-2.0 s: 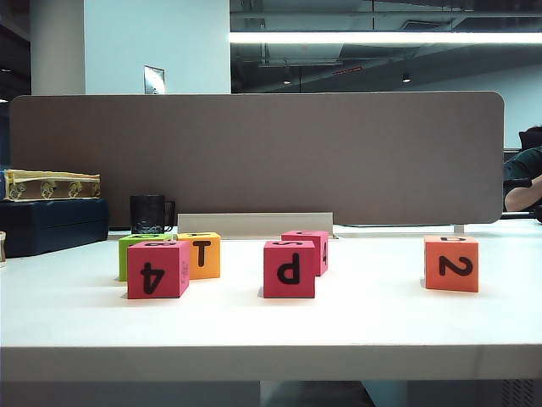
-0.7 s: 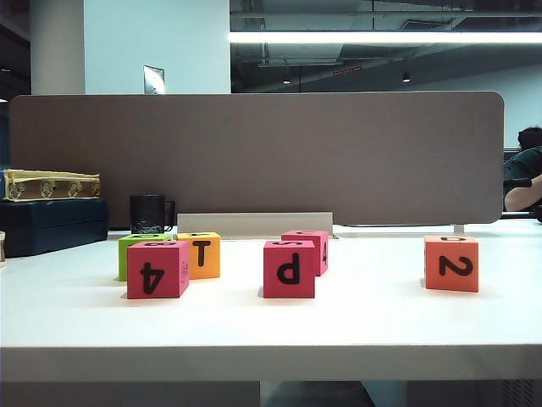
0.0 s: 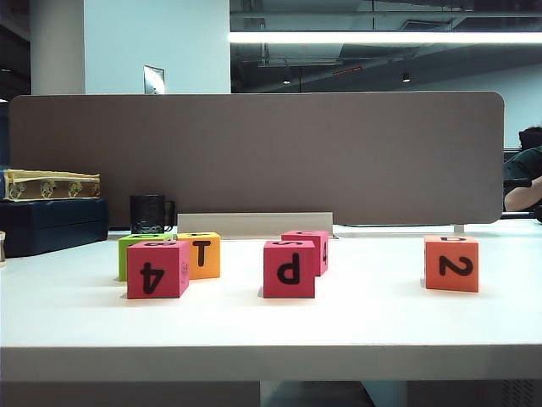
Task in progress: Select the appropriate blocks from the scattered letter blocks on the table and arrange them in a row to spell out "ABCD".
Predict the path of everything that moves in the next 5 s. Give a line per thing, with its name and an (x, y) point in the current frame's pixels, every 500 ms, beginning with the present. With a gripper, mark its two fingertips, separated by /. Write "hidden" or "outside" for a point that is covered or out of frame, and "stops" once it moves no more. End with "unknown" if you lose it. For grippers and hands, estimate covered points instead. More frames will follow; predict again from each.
green letter block: (145, 257) (145, 257) (145, 257) (145, 257) (145, 257) (145, 257) (145, 257) (145, 257) (137, 258) (114, 255) (111, 255)
robot's left gripper: outside (8, 39)/(9, 38) (86, 84)/(87, 83) (120, 113)/(121, 112) (140, 146)/(141, 146) (137, 153)/(147, 155) (154, 177)/(181, 183) (133, 212)/(177, 205) (115, 253)/(164, 246) (73, 244)/(120, 254) (137, 203)/(176, 198)
robot's right gripper: outside outside (535, 8)/(535, 8) (515, 15)/(516, 16) outside (432, 34)/(432, 34) (395, 56)/(396, 56) stops

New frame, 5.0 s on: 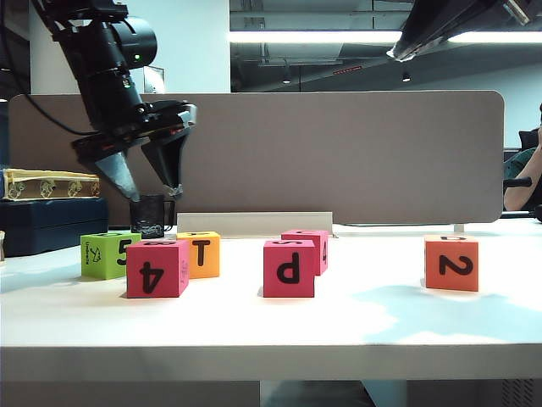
yellow letter block: (197, 255) (197, 255) (197, 255) (198, 254) (201, 252) (198, 247) (197, 240) (191, 233) (191, 233) (192, 239) (193, 245)
robot's left gripper: (140, 203)/(178, 199) (174, 195)/(203, 194) (183, 229)/(203, 238) (187, 242)/(204, 252) (188, 242)/(209, 246) (173, 242)/(202, 242) (186, 229)/(218, 225) (172, 227)/(205, 225) (171, 225)/(204, 222) (170, 237)/(205, 234) (166, 237)/(211, 234)

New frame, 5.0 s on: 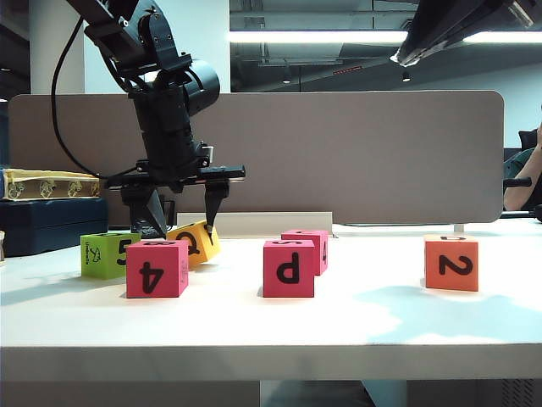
yellow letter block: (193, 244) (198, 250) (198, 250) (199, 250) (201, 250) stops
robot's left gripper: (167, 236)/(210, 234) (166, 246)/(218, 245) (165, 246)/(221, 246) (176, 251)/(232, 247) (177, 255)/(234, 249) (172, 257)/(230, 251) (156, 186)/(209, 186) (148, 193)/(185, 190) (148, 225)/(166, 225) (170, 225)/(167, 234) (170, 256)/(161, 268)
robot's right gripper: (400, 62)/(400, 63) (400, 62)/(400, 63) (400, 62)/(400, 63) (400, 62)/(400, 63) (400, 62)/(400, 63) (400, 62)/(400, 63) (400, 62)/(400, 63) (403, 66)/(404, 66) (406, 70)/(407, 71) stops

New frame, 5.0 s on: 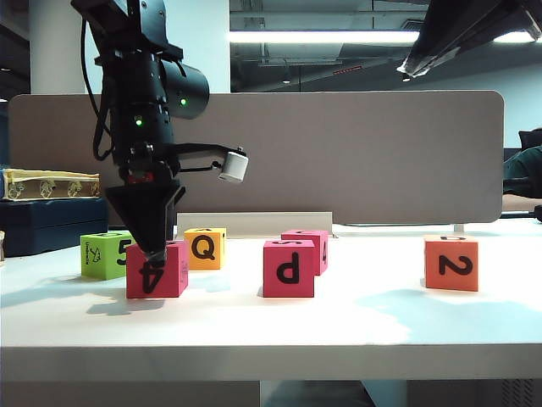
pink block marked B, 4 and T: (158, 270) (159, 269) (200, 220) (244, 190) (267, 209) (256, 220) (253, 238) (255, 246) (258, 249) stops
robot's left gripper: (170, 254)/(161, 266) (171, 258)/(168, 266) (192, 216)/(213, 217) (238, 181)/(267, 174) (250, 205)/(281, 195) (241, 217)/(272, 210) (240, 232)/(271, 225) (236, 239)/(280, 229) (239, 234)/(282, 226) (244, 183)/(284, 174) (237, 113)/(276, 101)
robot's right gripper: (408, 72)/(408, 72) (409, 73)/(409, 73) (406, 70)/(407, 71) (407, 71)/(407, 71) (409, 73)/(409, 73) (412, 75)/(412, 75) (413, 76)/(413, 76) (413, 76)/(413, 76) (414, 77)/(415, 77) (428, 86)/(429, 86) (436, 117)/(436, 117)

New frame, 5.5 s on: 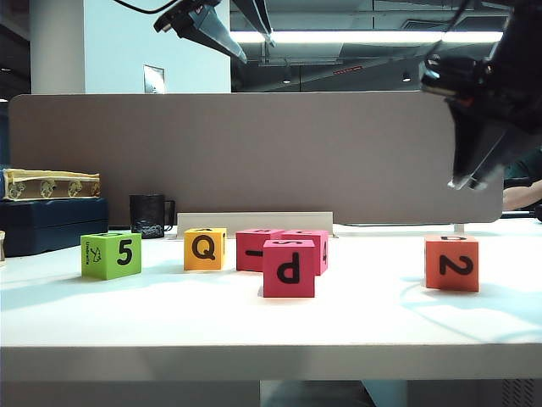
orange letter block: (451, 264) (451, 264) (451, 264) (451, 264) (449, 263) (438, 261) (424, 249) (399, 246) (375, 251) (371, 252) (366, 253)
robot's left gripper: (247, 60)/(273, 45) (243, 62)/(269, 47) (237, 59)/(264, 43) (231, 27)/(258, 9) (229, 20)/(256, 3) (230, 20)/(256, 3) (229, 21)/(256, 3) stops
robot's right gripper: (456, 184)/(464, 185) (430, 191)/(478, 200) (424, 224)/(477, 232) (418, 228)/(487, 235) (413, 247)/(481, 253) (410, 254)/(457, 261) (401, 243)/(439, 250) (372, 239)/(406, 249) (354, 240)/(386, 250) (345, 236)/(385, 250) (331, 209)/(374, 226)

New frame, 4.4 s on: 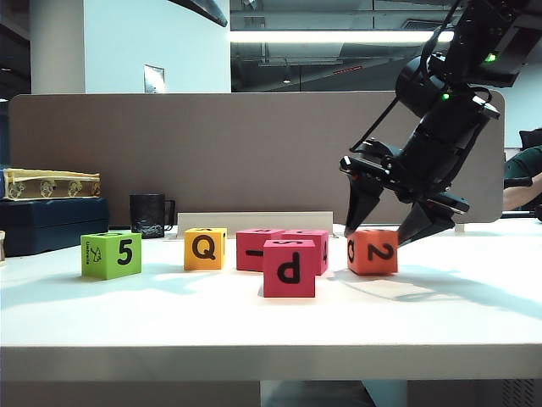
yellow letter block: (204, 249) (204, 249) (204, 249) (204, 249) (204, 249) (204, 249) (204, 249) (194, 249) stops
pink block marked B, 4 and T: (259, 250) (259, 250) (259, 250) (259, 250) (259, 250) (257, 250) (241, 249) (231, 249) stops
pink block marked C: (305, 253) (305, 253) (305, 253) (305, 253) (305, 253) (294, 252) (277, 251) (268, 250) stops
orange letter block: (373, 252) (366, 253) (366, 253) (366, 253) (362, 252) (334, 253) (316, 252) (306, 249) stops
robot's left gripper: (227, 23)/(253, 7) (227, 23)/(253, 7) (223, 24)/(250, 9) (215, 28)/(242, 16) (215, 29)/(242, 17) (214, 29)/(241, 17) (214, 29)/(241, 17) (212, 33)/(239, 21) (210, 36)/(237, 24) (192, 41)/(201, 40) (159, 55)/(160, 55)
robot's right gripper: (347, 237)/(387, 250) (337, 228)/(381, 245) (337, 199)/(380, 214) (392, 227)/(393, 227) (387, 244)/(388, 244) (362, 255)/(362, 255) (341, 255)/(342, 255) (330, 250)/(330, 250) (329, 247)/(329, 247) (343, 193)/(343, 193) (334, 85)/(334, 85)

